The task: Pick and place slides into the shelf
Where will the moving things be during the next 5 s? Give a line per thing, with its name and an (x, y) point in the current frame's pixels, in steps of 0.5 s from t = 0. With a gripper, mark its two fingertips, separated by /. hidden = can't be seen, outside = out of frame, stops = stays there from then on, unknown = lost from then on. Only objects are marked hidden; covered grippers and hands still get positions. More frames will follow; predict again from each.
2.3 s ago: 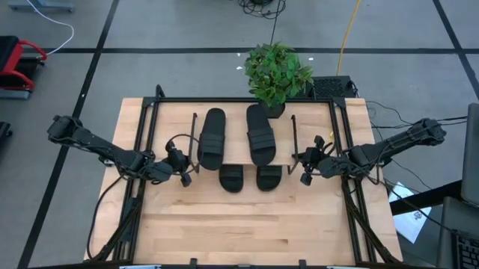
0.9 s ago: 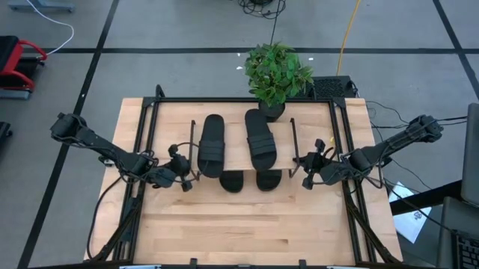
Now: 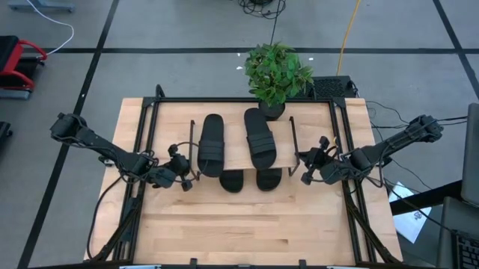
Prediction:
robot's left gripper: (200, 162)/(200, 162) (199, 159)/(199, 159) (193, 157)/(193, 157) (185, 146)/(185, 146) (188, 171)/(188, 171) (184, 162)/(184, 162) (181, 158)/(181, 158) (184, 162)/(184, 162) (184, 163)/(184, 163) stops
robot's right gripper: (295, 153)/(295, 153) (296, 153)/(296, 153) (303, 150)/(303, 150) (309, 144)/(309, 144) (309, 173)/(309, 173) (311, 156)/(311, 156) (310, 157)/(310, 157) (306, 165)/(306, 165) stops

